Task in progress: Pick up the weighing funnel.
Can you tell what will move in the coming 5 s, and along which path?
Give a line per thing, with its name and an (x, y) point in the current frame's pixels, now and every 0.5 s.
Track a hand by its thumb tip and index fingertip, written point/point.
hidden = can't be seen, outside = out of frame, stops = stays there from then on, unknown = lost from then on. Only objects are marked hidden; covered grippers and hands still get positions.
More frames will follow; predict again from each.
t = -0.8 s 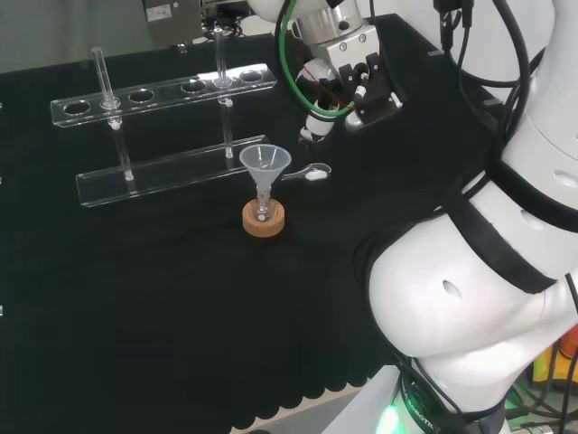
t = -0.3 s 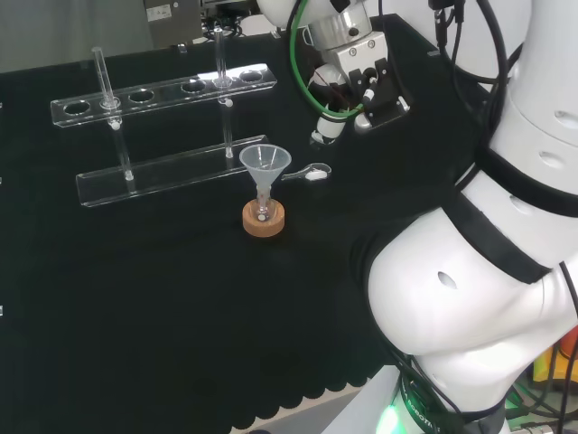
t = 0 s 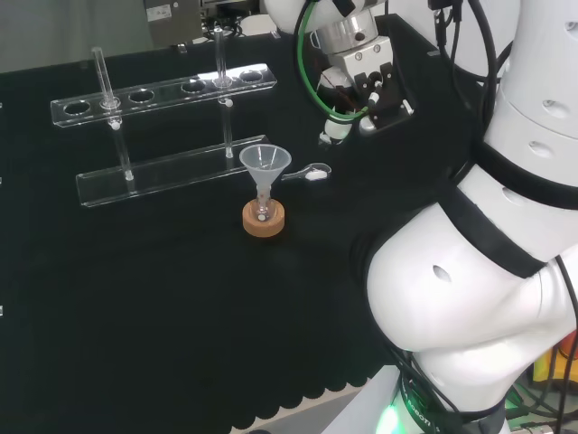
white and black robot hand: (323, 143)/(330, 117) (325, 147)/(331, 122) (327, 155)/(332, 130) (326, 164)/(332, 140) (325, 173)/(330, 149) (324, 176)/(329, 154) (323, 178)/(328, 157) (319, 180)/(325, 159) (315, 182)/(322, 161) stops

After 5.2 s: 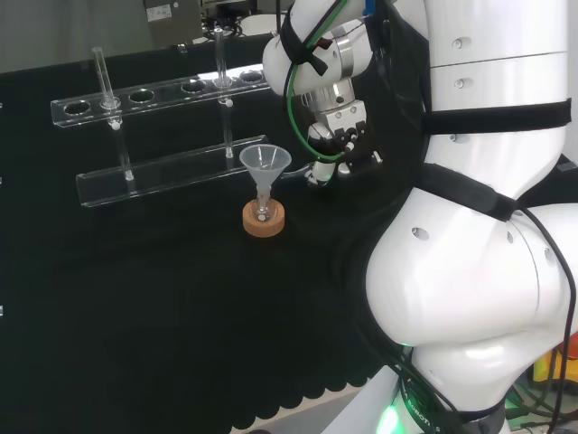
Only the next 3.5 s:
clear glass weighing funnel with white powder: (307, 172) (306, 171) (307, 171) (309, 167) (315, 155) (323, 141) (329, 125) (327, 117)
white and black robot hand: (312, 184)/(318, 164) (311, 184)/(317, 164) (312, 184)/(318, 164) (316, 179)/(320, 159) (322, 166)/(326, 147) (330, 153)/(333, 133) (337, 139)/(341, 118) (336, 132)/(340, 110)

